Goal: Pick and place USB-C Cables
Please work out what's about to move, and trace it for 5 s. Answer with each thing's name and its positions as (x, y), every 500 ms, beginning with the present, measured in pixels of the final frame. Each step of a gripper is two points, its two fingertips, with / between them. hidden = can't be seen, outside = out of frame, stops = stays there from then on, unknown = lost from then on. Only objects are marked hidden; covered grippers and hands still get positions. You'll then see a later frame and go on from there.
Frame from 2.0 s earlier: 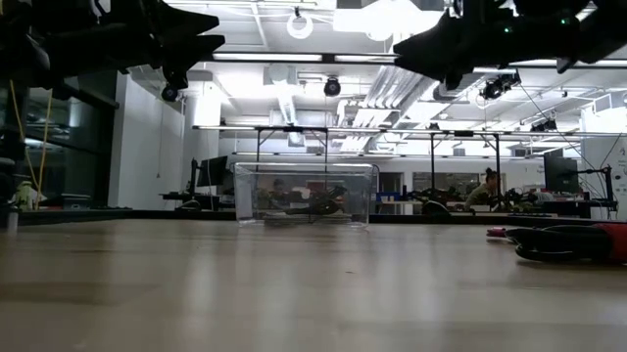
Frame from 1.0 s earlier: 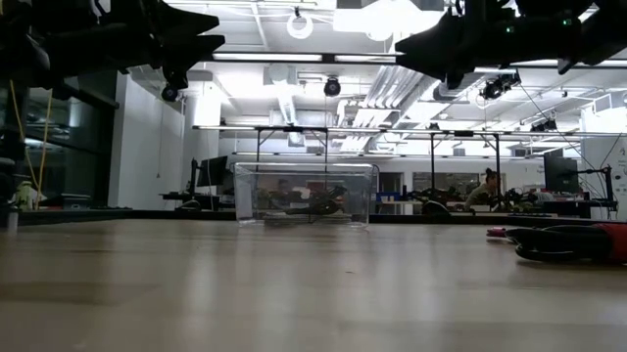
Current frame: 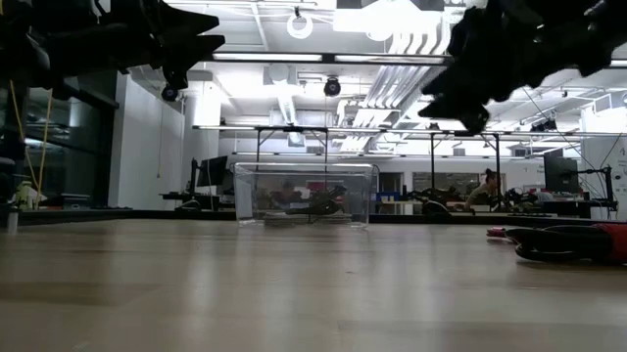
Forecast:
red coiled cable: (531, 235) (531, 235) (532, 235) (533, 235) (533, 235) (524, 233) (477, 231) (380, 139) (314, 25) (315, 23) (312, 47)
robot's right gripper: (422, 92)/(418, 112) (491, 126)/(503, 140) (497, 203)/(517, 209) (511, 249)/(533, 248) (516, 249)/(537, 248) (527, 249)/(528, 248) (506, 247)/(506, 247) (329, 140)/(329, 140) (306, 19)/(306, 19) (308, 11)/(308, 11) (292, 36)/(292, 36)

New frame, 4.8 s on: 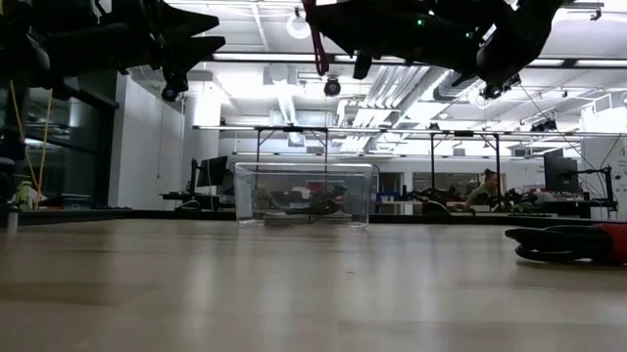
red coiled cable: (315, 23) (309, 81) (304, 139) (301, 189) (307, 199) (309, 202) stops
robot's right gripper: (307, 15)/(307, 15) (281, 52)/(281, 52) (283, 130)/(283, 130) (294, 192)/(294, 192) (298, 197)/(298, 197) (296, 197)/(300, 198) (297, 198)/(301, 198) (293, 198)/(304, 199) (296, 141)/(306, 144) (298, 89)/(304, 95) (336, 88)/(341, 96)

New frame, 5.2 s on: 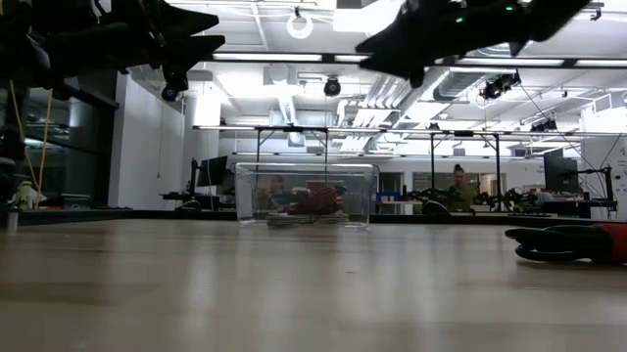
robot's right gripper: (354, 53)/(356, 67) (363, 31)/(363, 47) (363, 31)/(363, 47) (367, 13)/(363, 34) outside outside/(493, 22) (557, 90)/(546, 109) (625, 215)/(602, 215) (625, 262)/(600, 251) (625, 266)/(599, 254) (625, 267)/(600, 255)

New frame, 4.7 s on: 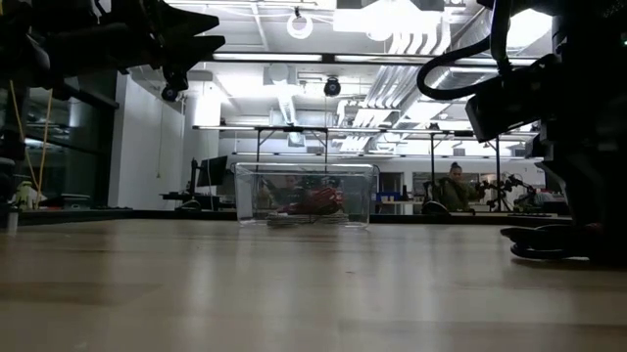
black cable with red strap: (600, 242) (600, 242) (599, 241) (597, 240) (597, 240) (597, 240) (495, 106) (413, 42) (379, 20) (353, 5) (360, 15)
robot's right gripper: (625, 266)/(600, 255) (625, 267)/(600, 256) (616, 263)/(608, 259) (616, 263)/(608, 259) (616, 263)/(608, 260) (617, 257)/(607, 254) (490, 119)/(482, 121) (406, 45)/(401, 51) (353, 14)/(351, 19) (343, 1)/(342, 6) (350, 18)/(350, 23)

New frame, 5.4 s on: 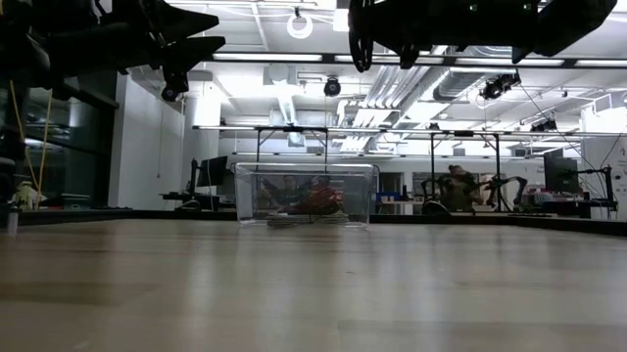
black cable with red strap: (360, 15) (360, 15) (361, 15) (361, 15) (329, 22) (299, 65) (305, 140) (310, 177) (304, 195) stops
robot's right gripper: (350, 19)/(350, 24) (351, 15)/(350, 21) (351, 17)/(350, 22) (351, 17)/(350, 22) (321, 22)/(323, 26) (291, 65)/(294, 68) (295, 142)/(298, 143) (305, 185)/(308, 186) (307, 206)/(310, 206) stops

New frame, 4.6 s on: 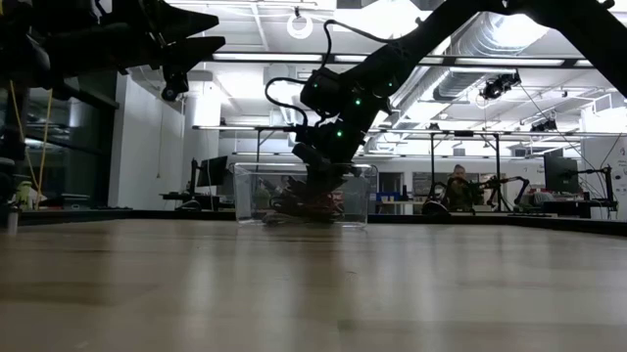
red coiled cable: (311, 207) (311, 207) (311, 207) (311, 207) (311, 206) (311, 206) (311, 206) (311, 206) (313, 199) (316, 189) (317, 185)
black cable with red strap: (304, 198) (304, 198) (304, 198) (303, 199) (303, 200) (303, 200) (303, 200) (303, 200) (306, 194) (311, 186) (313, 183)
clear plastic bin: (302, 195) (302, 195) (302, 195) (301, 195) (301, 195) (301, 195) (301, 195) (301, 195) (302, 189) (304, 180) (305, 177)
white coiled cable: (303, 219) (303, 219) (303, 219) (302, 219) (302, 219) (302, 219) (302, 219) (302, 219) (304, 213) (308, 204) (308, 201)
robot's right gripper: (307, 207)/(312, 208) (307, 208)/(312, 208) (307, 208)/(312, 208) (307, 208)/(315, 209) (305, 208)/(317, 209) (305, 208)/(317, 209) (305, 208)/(317, 209) (305, 208)/(317, 209) (301, 206)/(313, 206) (298, 189)/(309, 191) (299, 171)/(311, 174)

